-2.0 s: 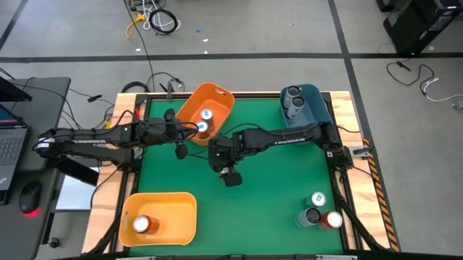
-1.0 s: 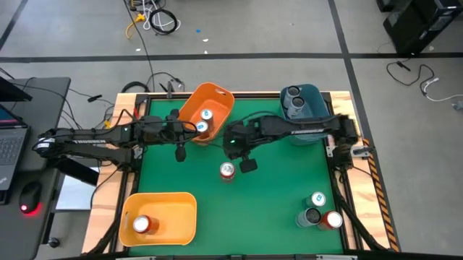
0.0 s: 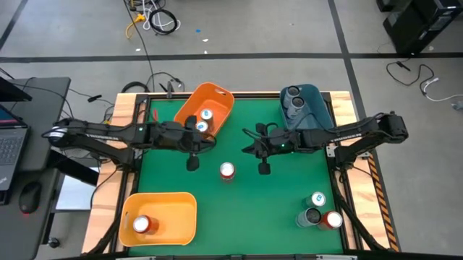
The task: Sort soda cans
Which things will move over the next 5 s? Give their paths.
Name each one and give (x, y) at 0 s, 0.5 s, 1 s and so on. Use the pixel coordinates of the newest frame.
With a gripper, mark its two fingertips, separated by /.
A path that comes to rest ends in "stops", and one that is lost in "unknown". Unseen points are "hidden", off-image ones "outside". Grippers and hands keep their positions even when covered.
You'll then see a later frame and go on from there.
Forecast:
robot's left gripper: (214, 144)/(214, 144) (228, 151)/(229, 154) (232, 145)/(234, 158) (230, 157)/(231, 171) (228, 162)/(229, 175) (227, 162)/(228, 176) (226, 166)/(228, 180) (226, 168)/(228, 182) (224, 170)/(227, 184) (227, 171)/(229, 186) (229, 171)/(231, 186)
robot's right gripper: (242, 152)/(242, 152) (243, 153)/(243, 153) (243, 154)/(243, 154) (244, 158)/(244, 158) (244, 160)/(244, 160) (244, 161)/(244, 161) (244, 161)/(244, 161) (244, 161)/(244, 161) (244, 161)/(244, 161) (244, 163)/(244, 163) (249, 177)/(249, 177)

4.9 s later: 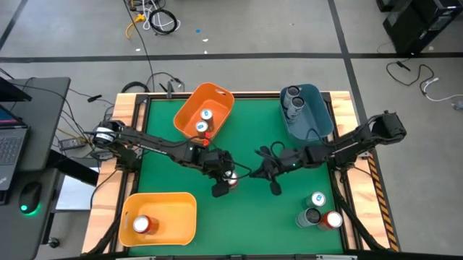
red soda can: (231, 181) (229, 182) (227, 183) (224, 182) (219, 180) (213, 174) hidden hidden hidden hidden hidden
robot's left gripper: (228, 171)/(231, 186) (228, 172)/(230, 187) (229, 174)/(231, 189) (232, 177)/(233, 191) (228, 170)/(229, 184) (217, 162)/(219, 177) (193, 163)/(201, 178) (178, 199)/(188, 211) (167, 212)/(178, 221) (165, 214)/(176, 222) (162, 209)/(174, 217)
robot's right gripper: (250, 177)/(250, 177) (237, 183)/(237, 183) (235, 183)/(235, 183) (234, 182)/(234, 182) (235, 182)/(235, 182) (236, 183)/(236, 183) (236, 182)/(236, 182) (236, 179)/(236, 179) stops

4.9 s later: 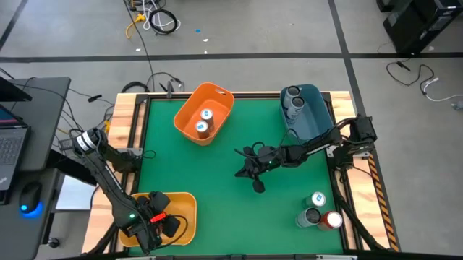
robot's left gripper: (162, 211)/(173, 219) (163, 204)/(174, 213) (162, 206)/(177, 217) (154, 201)/(168, 213) (144, 194)/(156, 204) (144, 190)/(157, 201) (172, 169)/(182, 182) (209, 159)/(211, 168) (235, 163)/(235, 164) (239, 162)/(239, 162) (239, 161)/(239, 162)
robot's right gripper: (235, 176)/(235, 176) (235, 175)/(235, 175) (235, 175)/(235, 175) (235, 175)/(235, 175) (235, 175)/(235, 175) (235, 175)/(235, 175) (238, 171)/(238, 171) (254, 174)/(253, 167) (277, 185)/(276, 173) (296, 214)/(296, 198) (302, 226)/(304, 210)

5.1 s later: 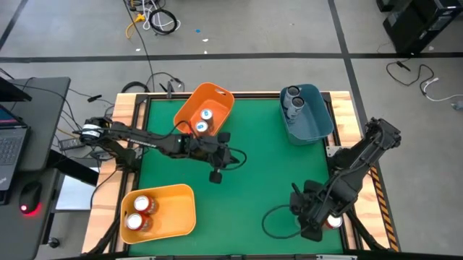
silver soda can: (308, 217) (308, 217) hidden hidden hidden (278, 127) (288, 112) (293, 115) (295, 118) (297, 121) (299, 122)
robot's left gripper: (239, 161)/(239, 161) (239, 158)/(239, 158) (239, 157)/(239, 157) (238, 155)/(238, 155) (232, 145)/(232, 146) (227, 140)/(227, 140) stops
robot's right gripper: (303, 226)/(304, 210) (313, 228)/(313, 210) (313, 226)/(310, 208) (308, 222)/(307, 208) (285, 181)/(286, 167) (278, 128)/(282, 117) (289, 106)/(296, 97) (297, 116)/(304, 108) (305, 126)/(311, 118) (303, 130)/(310, 122) (299, 127)/(306, 119)

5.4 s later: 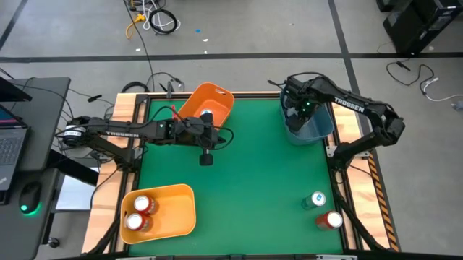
green soda can: (314, 201) (314, 201) (314, 201) (314, 201) (314, 201) (314, 201) hidden hidden hidden (268, 140) hidden
robot's left gripper: (225, 141)/(225, 141) (225, 141)/(225, 141) (225, 141)/(225, 141) (225, 141)/(225, 141) (225, 141)/(225, 141) (224, 142)/(224, 142) (224, 142)/(224, 142) (224, 142)/(224, 142) (224, 142)/(224, 142) (221, 138)/(221, 138) (212, 134)/(212, 134)
robot's right gripper: (297, 123)/(304, 115) (294, 124)/(303, 114) (296, 125)/(306, 114) (300, 121)/(309, 109) (292, 143)/(297, 131) (306, 186)/(308, 173) (315, 204)/(321, 185) (316, 208)/(320, 191) (302, 188)/(303, 177) (273, 148)/(275, 138) (250, 139)/(251, 129)

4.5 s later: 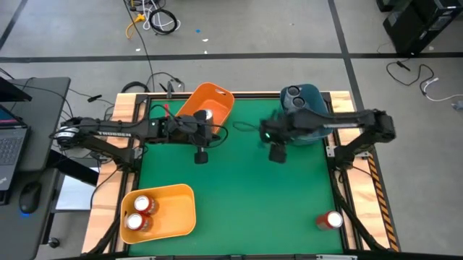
green soda can: (268, 140) hidden hidden hidden hidden hidden (244, 136) stops
robot's left gripper: (221, 138)/(221, 138) (212, 134)/(212, 134) (210, 135)/(210, 135) (210, 135)/(210, 136) (210, 135)/(210, 135) (211, 135)/(211, 135) (213, 134)/(213, 134) (223, 132)/(223, 133) (239, 130)/(241, 141) (242, 125)/(244, 138) (239, 119)/(241, 132)
robot's right gripper: (273, 148)/(275, 138) (250, 139)/(251, 129) (248, 144)/(248, 134) (242, 146)/(242, 129) (243, 145)/(243, 129) (246, 130)/(247, 115) (257, 116)/(257, 115) (258, 121)/(258, 121) (257, 126)/(257, 124) (253, 134)/(254, 130) (248, 140)/(250, 134)

